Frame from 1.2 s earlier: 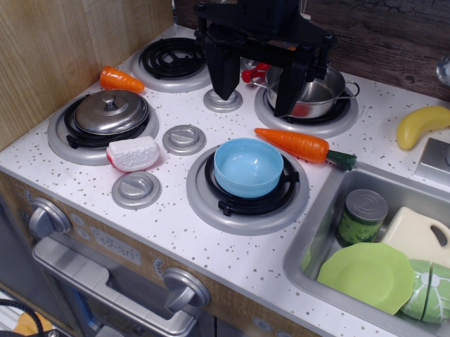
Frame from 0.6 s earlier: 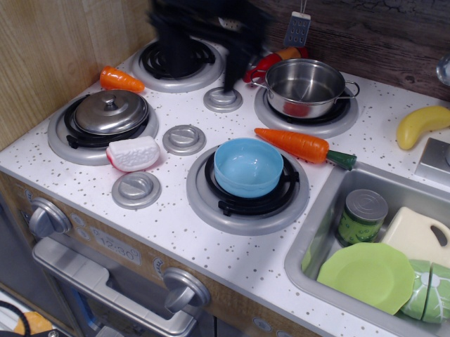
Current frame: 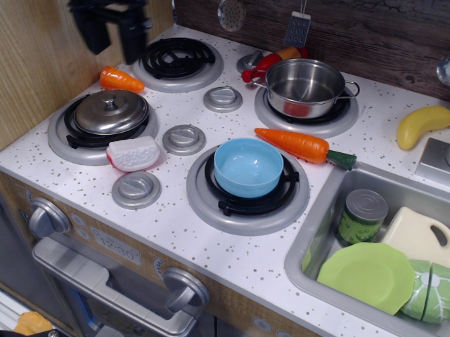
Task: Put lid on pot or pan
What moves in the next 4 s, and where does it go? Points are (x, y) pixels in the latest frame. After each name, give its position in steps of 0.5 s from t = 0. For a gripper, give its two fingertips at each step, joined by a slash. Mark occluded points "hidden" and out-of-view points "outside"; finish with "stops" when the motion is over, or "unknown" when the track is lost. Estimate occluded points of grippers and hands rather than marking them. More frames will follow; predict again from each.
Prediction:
round steel lid: (111, 112) (111, 112) (111, 112) (112, 112) (113, 112) (123, 92) (186, 30) (245, 42) (281, 50)
black robot gripper: (96, 53)/(131, 64) (85, 79)/(114, 87) (88, 98)/(115, 107) (96, 101)/(115, 108) (104, 105)/(115, 108) (115, 85)/(125, 89) (179, 17)/(191, 20) (239, 30)/(252, 34) (276, 39)/(288, 42)

